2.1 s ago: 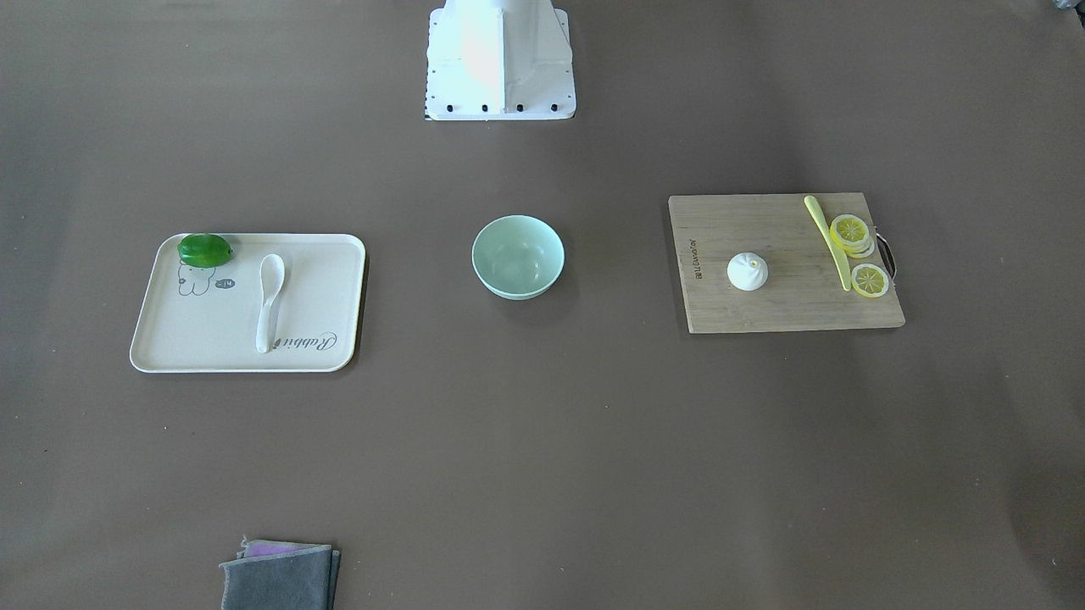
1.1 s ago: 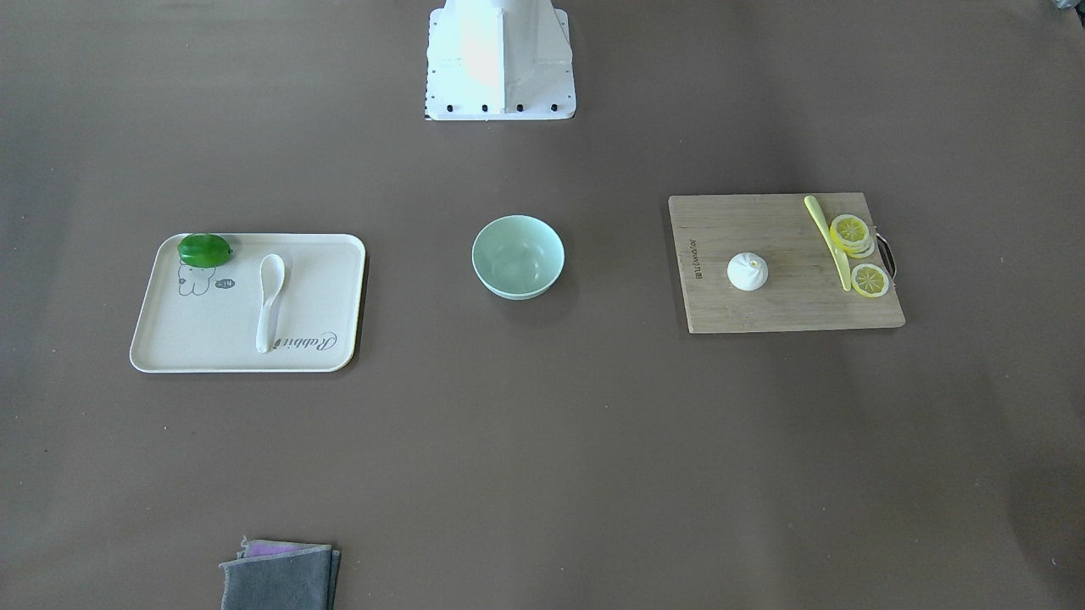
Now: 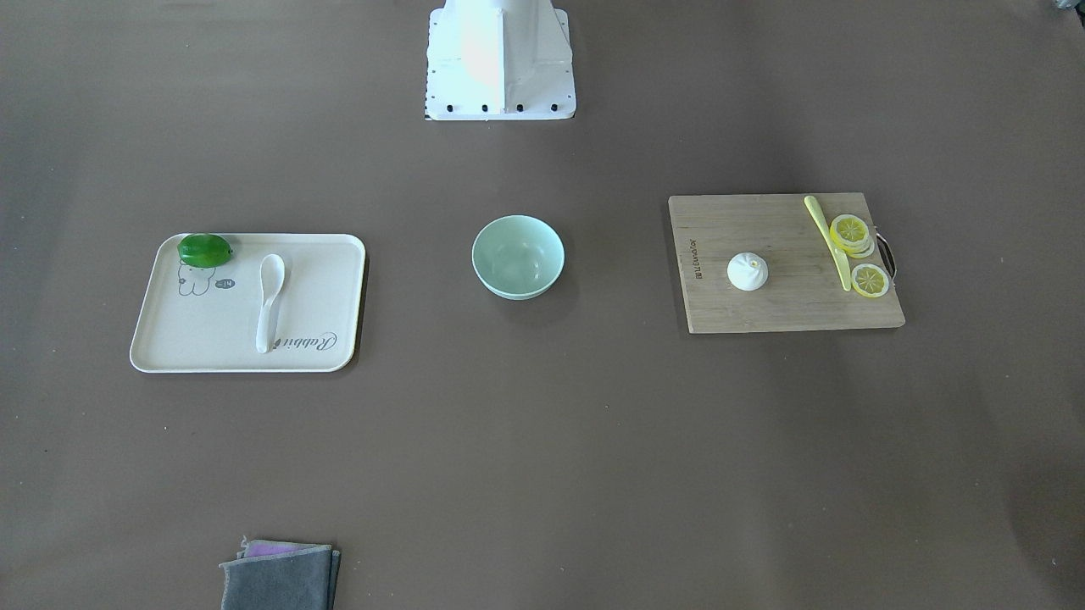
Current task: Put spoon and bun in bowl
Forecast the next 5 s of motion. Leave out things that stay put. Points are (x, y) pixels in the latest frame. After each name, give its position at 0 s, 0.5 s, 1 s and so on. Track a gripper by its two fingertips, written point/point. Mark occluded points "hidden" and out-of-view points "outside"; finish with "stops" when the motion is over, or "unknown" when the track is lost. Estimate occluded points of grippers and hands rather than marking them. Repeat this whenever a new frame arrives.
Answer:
robot's left gripper: outside outside outside/(1079, 237) outside/(1062, 239) outside/(1056, 242) stops
robot's right gripper: outside outside outside (66, 288)/outside (210, 299)/(148, 311) (277, 305)/(225, 313) (292, 307)/(261, 311) (293, 304)/(282, 305) (293, 307)/(293, 307) (295, 309)/(278, 310) (285, 317)/(260, 318)

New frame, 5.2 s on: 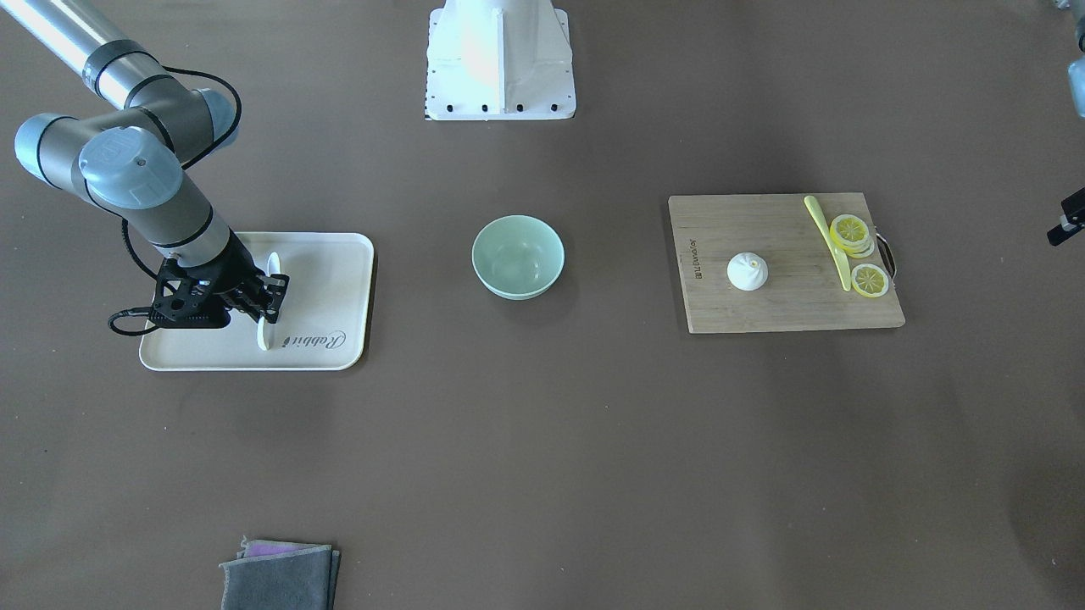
white ceramic spoon: (270, 298) (328, 298) (386, 295) (446, 285) (502, 276) stops
white steamed bun: (748, 271) (748, 271) (748, 271) (748, 271) (748, 271) (748, 271) (738, 270) (713, 269) (687, 267) (612, 248) (515, 222)
robot's left gripper: outside/(1054, 243) outside/(1054, 244) outside/(1051, 243) outside/(1047, 241) (1058, 268)/(1001, 249) (887, 274)/(833, 263) (810, 265)/(760, 255) (773, 261)/(731, 252) (724, 260)/(713, 257) (616, 235)/(610, 233) (525, 205)/(513, 201)
robot's right gripper: (280, 319)/(265, 319) (294, 322)/(284, 322) (405, 314)/(395, 312) (466, 297)/(458, 294) (479, 296)/(463, 288) (454, 269)/(405, 250) (397, 258)/(347, 241) (362, 252)/(311, 236) (353, 257)/(302, 241) (322, 266)/(269, 249) (301, 272)/(247, 255)

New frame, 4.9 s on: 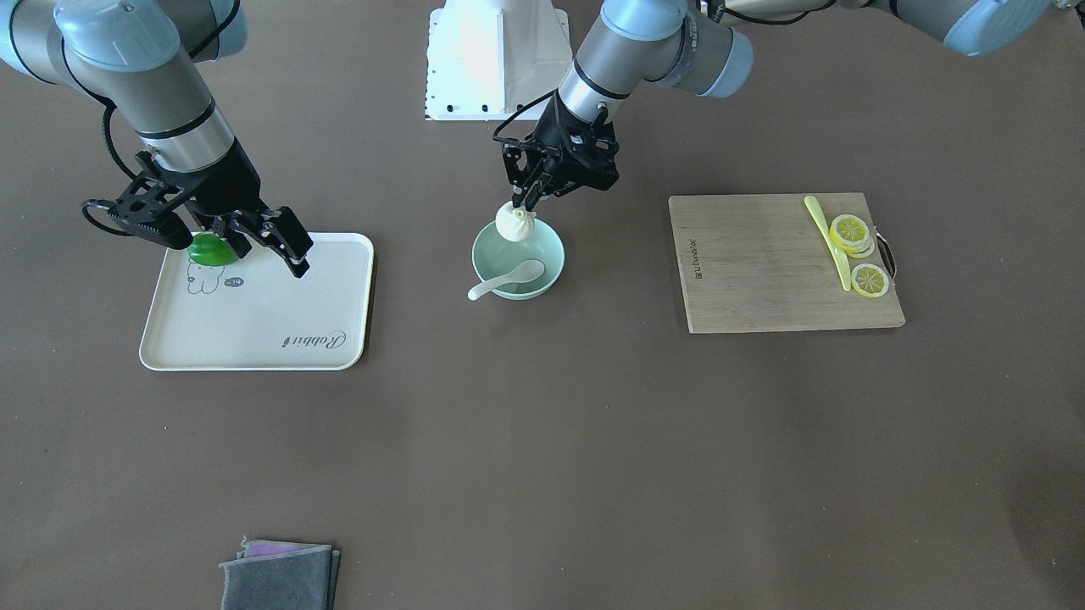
white steamed bun: (515, 220) (515, 232) (515, 244) stops
robot's left gripper: (526, 205)/(520, 204) (559, 208)/(510, 195) (710, 247)/(653, 234) (962, 268)/(898, 247) outside/(1054, 213) outside outside stops
robot's right gripper: (303, 272)/(250, 254) (288, 271)/(235, 254) (198, 260)/(140, 247) (8, 249)/outside outside outside outside stops

